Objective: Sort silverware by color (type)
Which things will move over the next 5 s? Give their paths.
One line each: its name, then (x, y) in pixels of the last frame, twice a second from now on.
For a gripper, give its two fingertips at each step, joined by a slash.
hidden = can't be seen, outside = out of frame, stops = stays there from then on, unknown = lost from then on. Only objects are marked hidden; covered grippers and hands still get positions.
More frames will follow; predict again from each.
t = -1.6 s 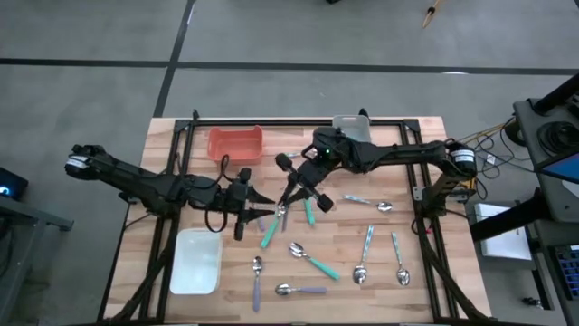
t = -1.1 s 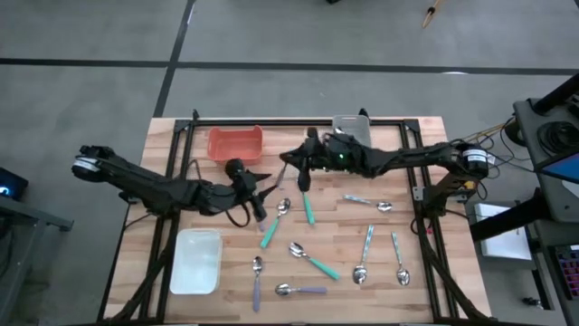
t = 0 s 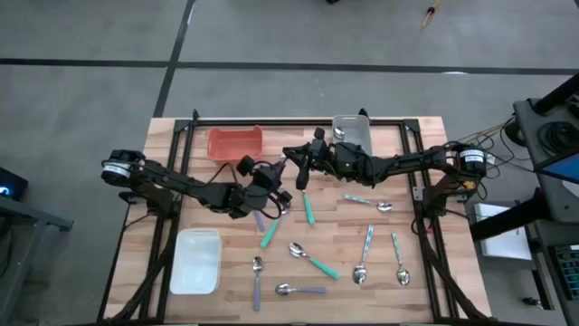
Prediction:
purple-handled spoon: (280, 170) (260, 194) (240, 217) (222, 238) (210, 249) (200, 256) hidden hidden (199, 265) stops
robot's left gripper: (282, 162)/(283, 163) (280, 167)/(281, 168) (244, 214)/(245, 215) (222, 243)/(224, 243) (200, 261)/(202, 261) (194, 261)/(196, 262) (195, 260)/(198, 261) (195, 261)/(198, 261) (193, 263)/(197, 263) (222, 250)/(227, 253) (247, 192)/(248, 194)
robot's right gripper: (283, 150)/(283, 149) (285, 155)/(289, 145) (302, 151)/(306, 138) (306, 159)/(310, 147) (307, 160)/(310, 147) (306, 159)/(310, 146) (306, 159)/(310, 147) (306, 159)/(310, 147) (307, 160)/(310, 147) (304, 162)/(309, 150) (294, 164)/(299, 153)

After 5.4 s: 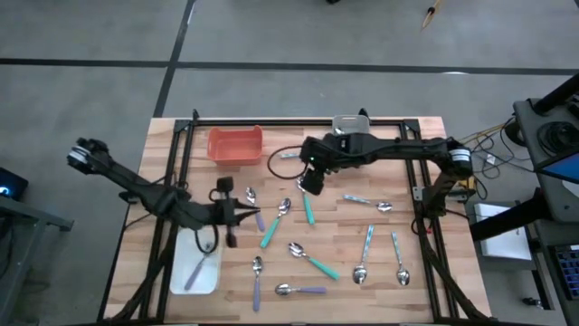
teal-handled spoon: (306, 198) (306, 198) (306, 198) (306, 199) (305, 200) (298, 200) (293, 200) stops
robot's left gripper: (260, 209)/(260, 209) (248, 181)/(248, 181) (247, 180)/(247, 180) (246, 180)/(246, 180) (246, 180)/(247, 180) (246, 179)/(246, 179) (247, 178)/(247, 178) (254, 184)/(254, 184) (258, 180)/(258, 180) (269, 173)/(269, 173) (289, 181)/(289, 181)
robot's right gripper: (309, 173)/(315, 163) (308, 188)/(315, 180) (306, 200)/(314, 193) (299, 197)/(307, 191) (298, 189)/(302, 186) (293, 187)/(294, 187) (294, 177)/(294, 177) (302, 183)/(302, 183) (299, 184)/(299, 184) (296, 186)/(297, 186) (310, 188)/(310, 188)

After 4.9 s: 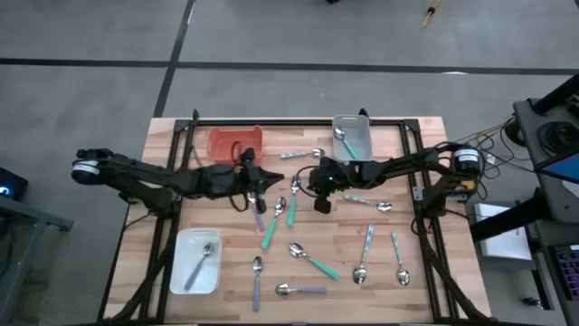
teal-handled spoon: (293, 200) (293, 200) (293, 200) (293, 199) (294, 198) (294, 196) (294, 194) (292, 191) (284, 186) stops
robot's left gripper: (285, 177)/(285, 177) (298, 183)/(299, 183) (300, 180)/(300, 180) (299, 176)/(301, 181) (296, 174)/(298, 183) (295, 170)/(298, 179) (294, 170)/(297, 178) (294, 173)/(296, 180) (296, 174)/(296, 174) stops

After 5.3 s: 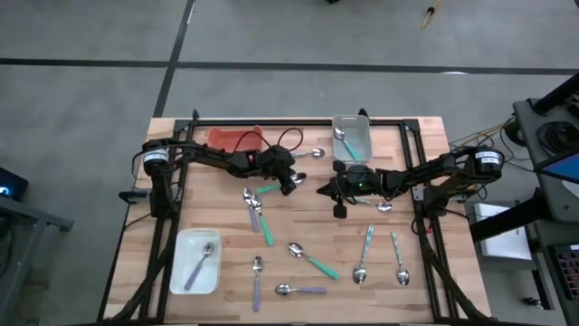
teal-handled spoon: (281, 184) (281, 184) (281, 184) (282, 185) (286, 183) (269, 165) (250, 146) (232, 126) (231, 124) (231, 123) (264, 103)
robot's left gripper: (294, 173)/(294, 173) (286, 177)/(287, 181) (284, 180)/(286, 186) (285, 185)/(286, 186) (291, 183)/(291, 184) (269, 162)/(270, 163) (240, 138)/(240, 140) (233, 128)/(233, 129) (232, 130)/(233, 131) (232, 130)/(233, 131) (275, 101)/(275, 102)
robot's right gripper: (316, 192)/(316, 192) (316, 192)/(316, 191) (316, 192)/(316, 191) (316, 192)/(316, 191) (316, 192)/(316, 192) (316, 191)/(316, 191) (312, 173)/(312, 173) (324, 137)/(324, 137) (329, 134)/(329, 133) (338, 103)/(338, 103) (320, 90)/(320, 89)

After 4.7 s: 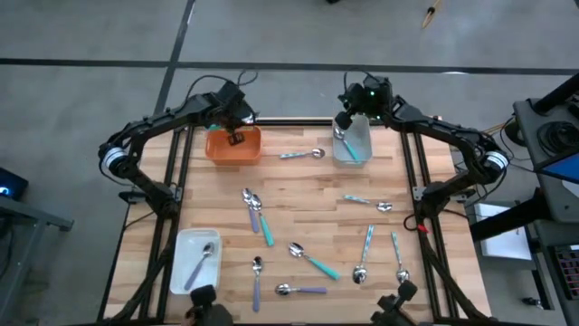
teal-handled spoon: (232, 123) (269, 100) (279, 100) (289, 103) (298, 106) (303, 108) (310, 111) (324, 121) (320, 123) (315, 122) (313, 121)
robot's left gripper: (240, 120)/(240, 121) (282, 103)/(282, 104) (292, 100)/(292, 101) (296, 100)/(297, 101) (304, 103)/(305, 104) (307, 101)/(308, 102) (307, 104)/(310, 109) (306, 127)/(306, 134) (309, 124)/(309, 131) (314, 129)/(314, 135) (315, 130)/(315, 133)
robot's right gripper: (337, 97)/(338, 96) (318, 90)/(318, 90) (308, 97)/(311, 93) (308, 92)/(313, 87) (308, 91)/(312, 86) (310, 88)/(310, 87) (314, 93)/(314, 93) (317, 113)/(317, 112) (311, 117)/(311, 117) (307, 114)/(307, 113) (306, 113)/(306, 113)

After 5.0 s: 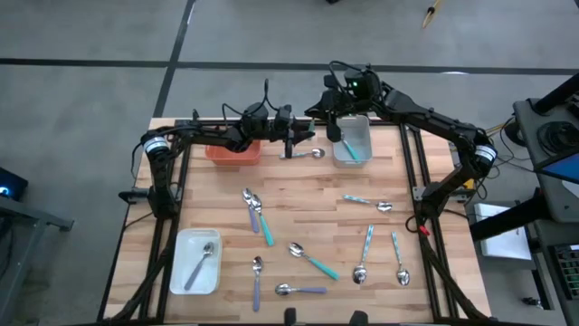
teal-handled spoon: (313, 121) (313, 120) (305, 103) (297, 89) (299, 89) (300, 89) (300, 90) (313, 93) (340, 103) (349, 131) (353, 138)
robot's left gripper: (315, 130)/(315, 133) (315, 126)/(315, 127) (308, 107)/(309, 108) (301, 93)/(302, 94) (301, 94)/(302, 95) (303, 96)/(304, 97) (302, 95)/(304, 97) (298, 93)/(304, 98) (280, 81)/(288, 89) (257, 73)/(266, 81) (246, 70)/(255, 77)
robot's right gripper: (306, 113)/(306, 113) (306, 112)/(306, 109) (310, 89)/(314, 80) (303, 94)/(308, 88) (297, 88)/(302, 82) (293, 85)/(298, 79) (296, 83)/(296, 82) (302, 82)/(302, 81) (332, 98)/(333, 98) (341, 133)/(342, 133) (347, 139)/(348, 138)

